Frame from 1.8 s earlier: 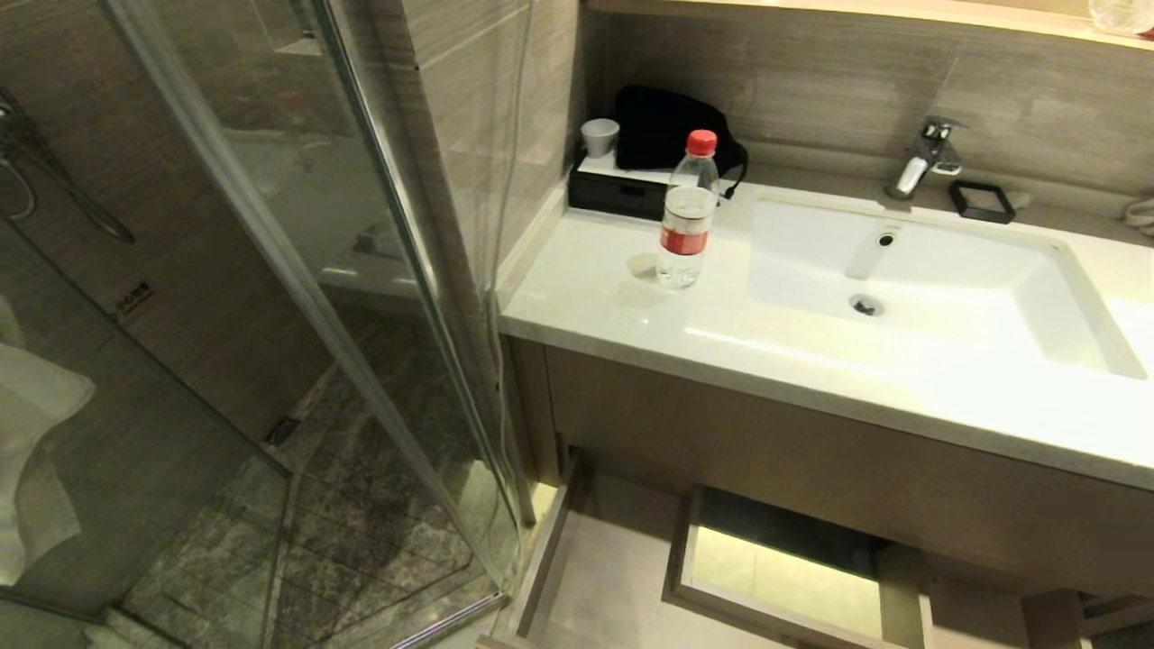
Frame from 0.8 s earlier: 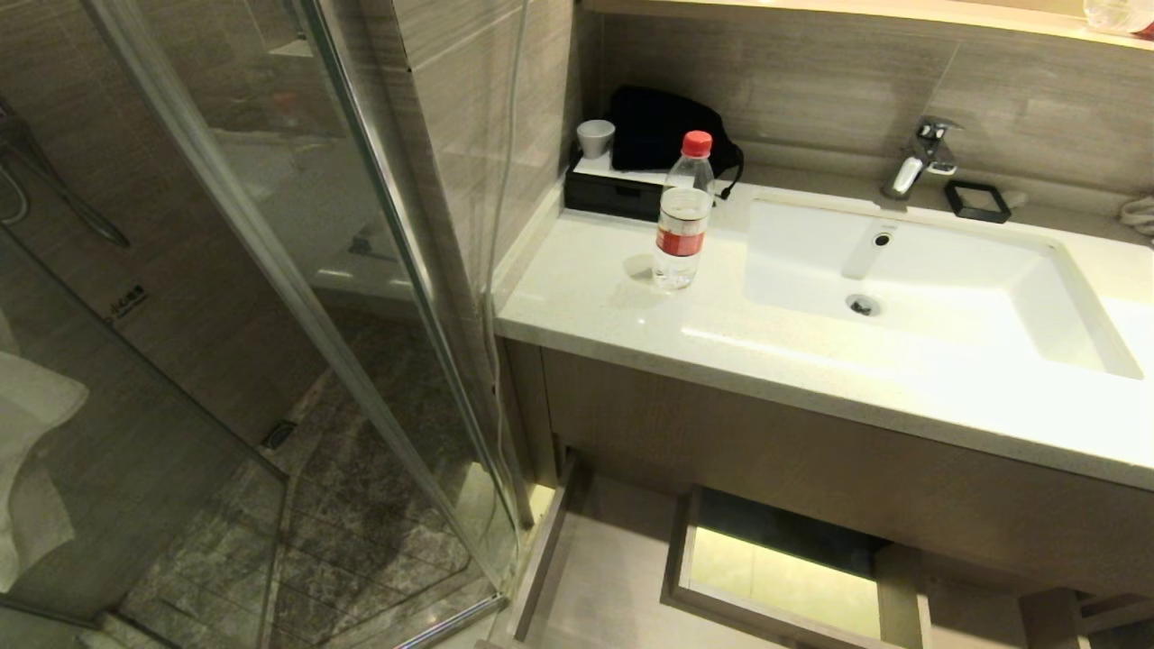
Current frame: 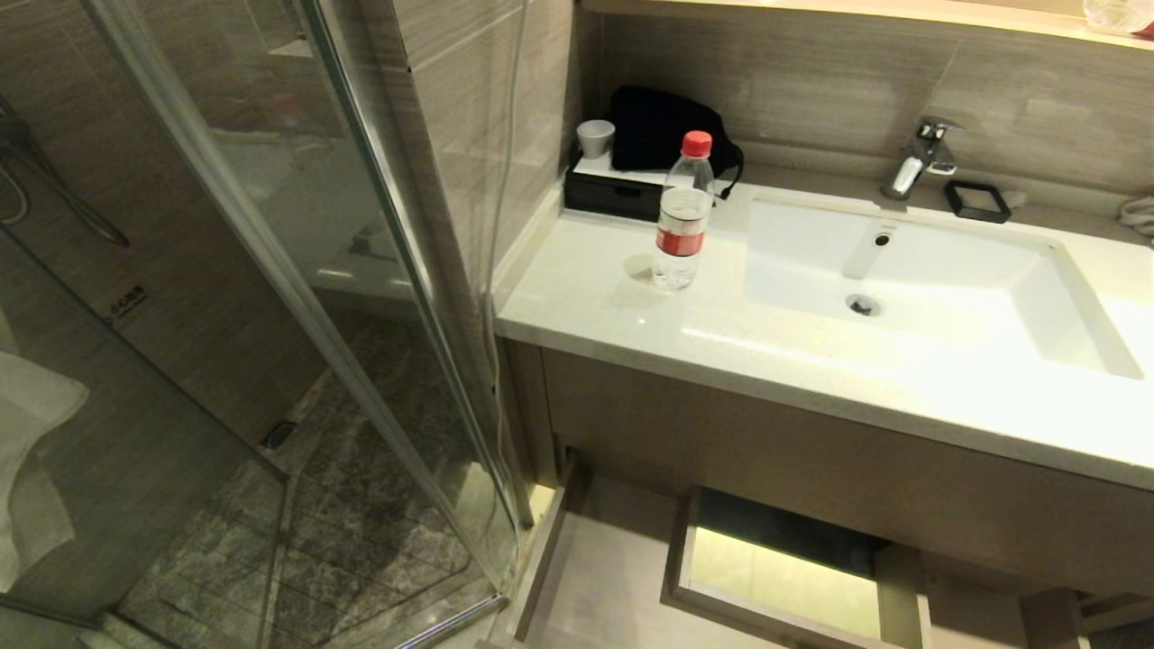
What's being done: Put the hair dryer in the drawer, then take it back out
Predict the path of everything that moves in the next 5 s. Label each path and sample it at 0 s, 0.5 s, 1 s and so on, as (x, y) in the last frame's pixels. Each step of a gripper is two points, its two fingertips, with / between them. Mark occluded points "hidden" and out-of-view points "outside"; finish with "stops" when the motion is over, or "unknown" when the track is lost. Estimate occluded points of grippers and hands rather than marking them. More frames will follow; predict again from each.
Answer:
white hair dryer: hidden hidden hidden (1140, 303) (1010, 269) (979, 260) (977, 260) (979, 262) (993, 274) (1031, 316) (1049, 335)

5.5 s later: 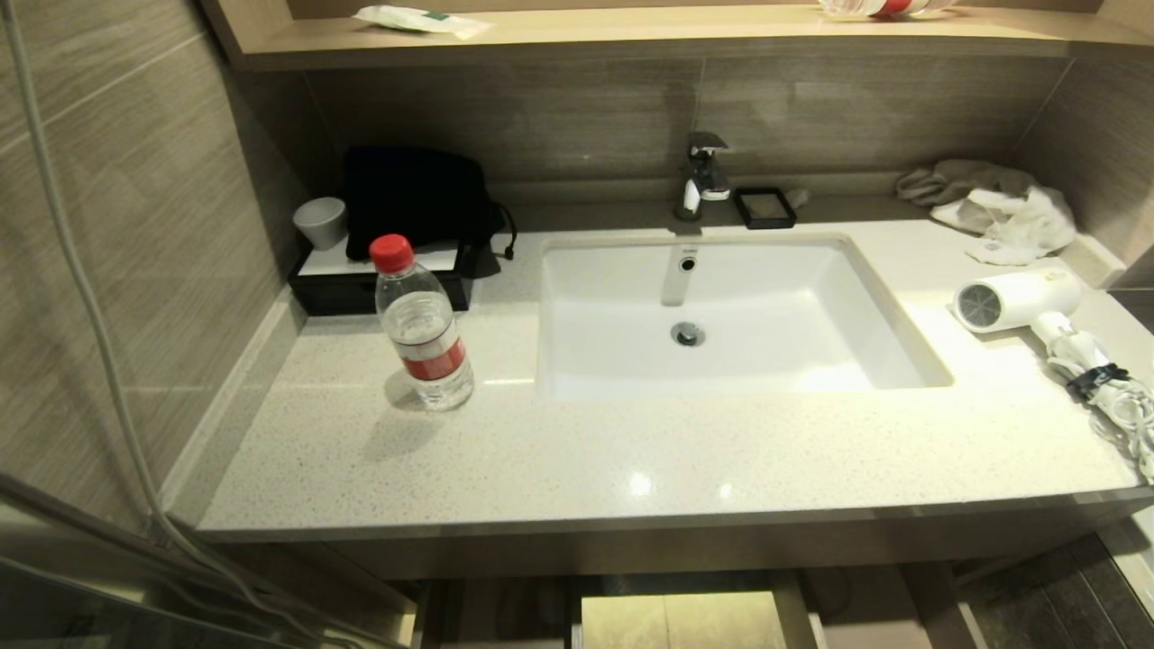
white hair dryer: (1066, 352) (1066, 352) (1019, 330) (963, 304) stops

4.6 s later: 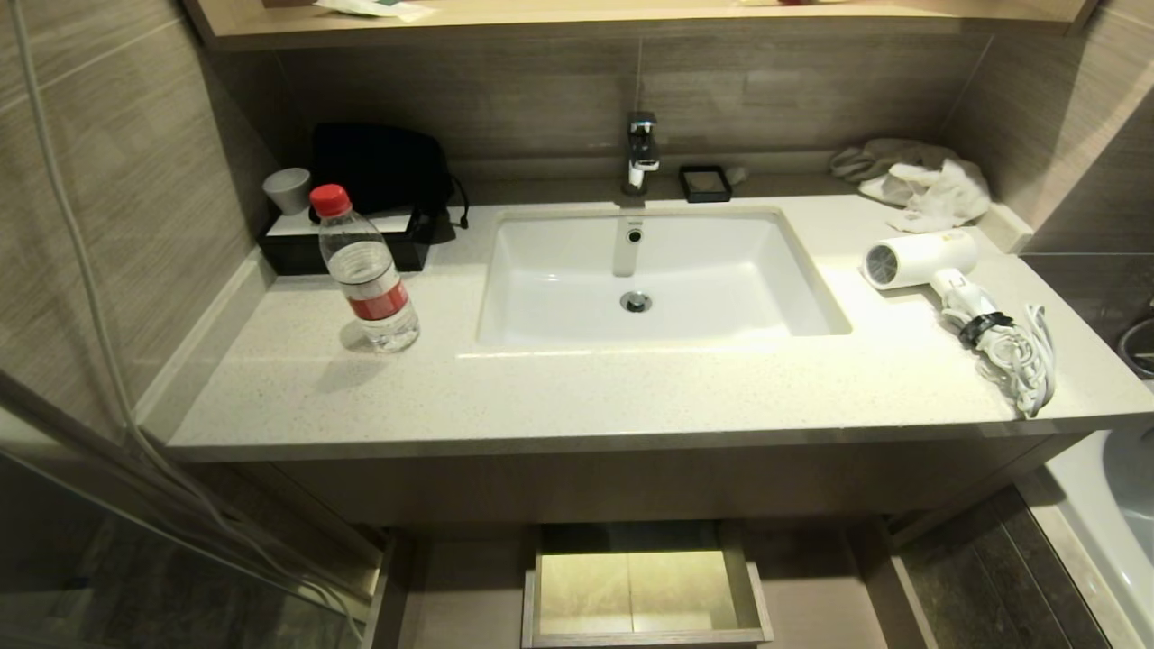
robot's right gripper: outside outside outside (1137, 291)/(1140, 290) (1077, 280)/(1079, 279) (1028, 292)/(1030, 291) (981, 302)/(1029, 277) (952, 317)/(1020, 286) (938, 317)/(1013, 284) (931, 321)/(1011, 294) (926, 321)/(1008, 298)

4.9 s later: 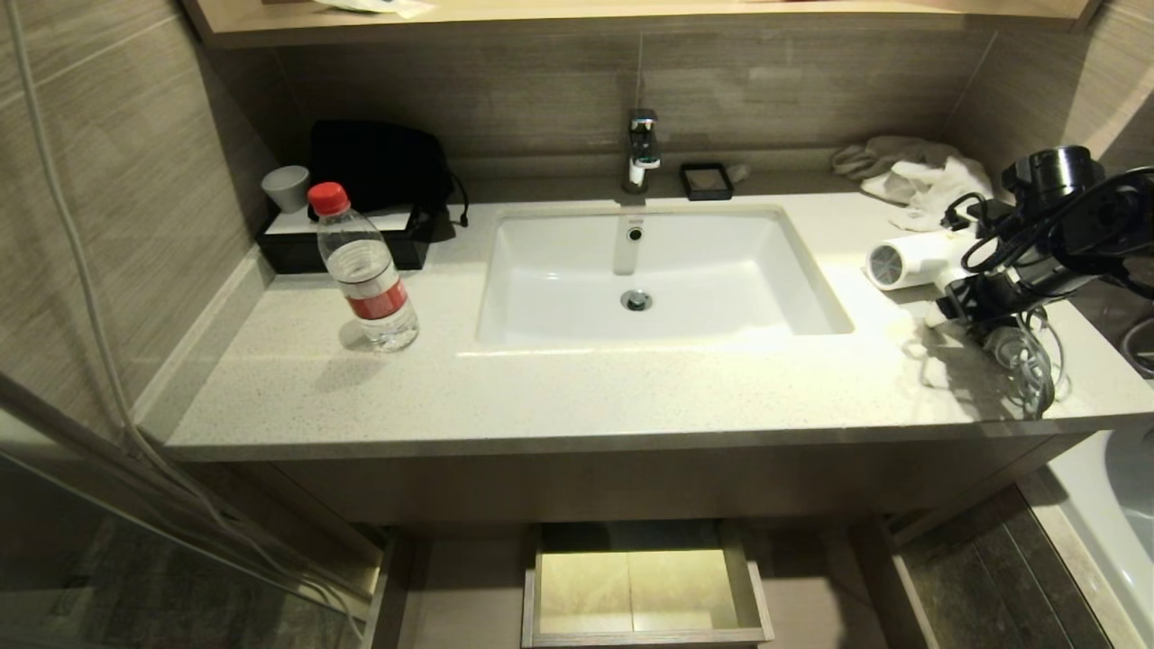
white hair dryer: (966, 306) (966, 306) (966, 306) (966, 306) (966, 306) (958, 302) (958, 300) (968, 291) (983, 281) (1003, 276) (1027, 285)
robot's right gripper: (926, 321)/(1009, 298) (923, 320)/(1007, 302) (913, 305)/(994, 292) (934, 311)/(1019, 302) (927, 319)/(1008, 314) (936, 321)/(984, 317) (944, 319)/(982, 316) (955, 301)/(992, 298) (968, 290)/(1004, 285) (987, 286)/(1025, 280) (1010, 294)/(1051, 286)

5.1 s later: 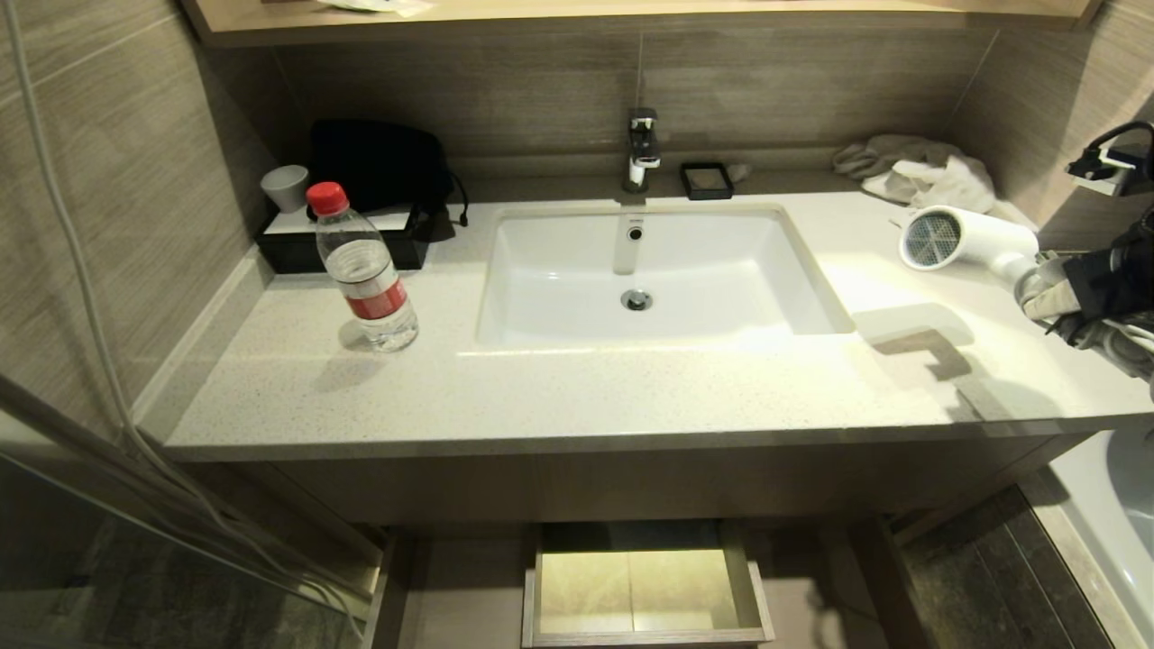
white hair dryer: (1035, 288) (1056, 305) (1090, 355) (1103, 380) (1104, 397) (1108, 408) (1113, 410) (1110, 413) (1109, 424) (1111, 437) (1111, 448)
robot's right gripper: (1023, 306)/(1065, 298) (1069, 350)/(1116, 340) (1140, 430)/outside outside outside outside outside outside outside outside outside

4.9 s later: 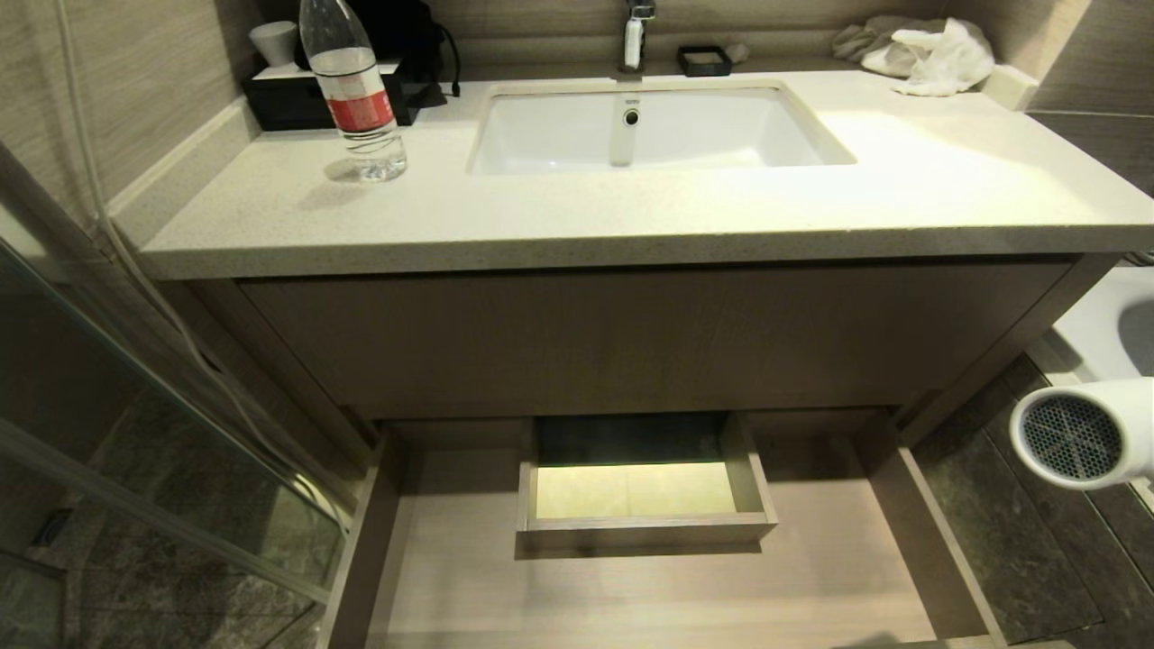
white hair dryer: (1111, 447) (1112, 452) (1108, 455) (1104, 458) (1066, 460) (981, 450) (916, 452) (899, 449) (885, 454) (881, 469) (876, 484)
robot's right gripper: outside outside outside outside (1094, 520)/(1144, 504) (979, 469)/(1016, 458) (916, 471)/(946, 459) (900, 460)/(929, 449) (875, 460)/(902, 449) (866, 480)/(891, 470) (859, 489)/(896, 471)

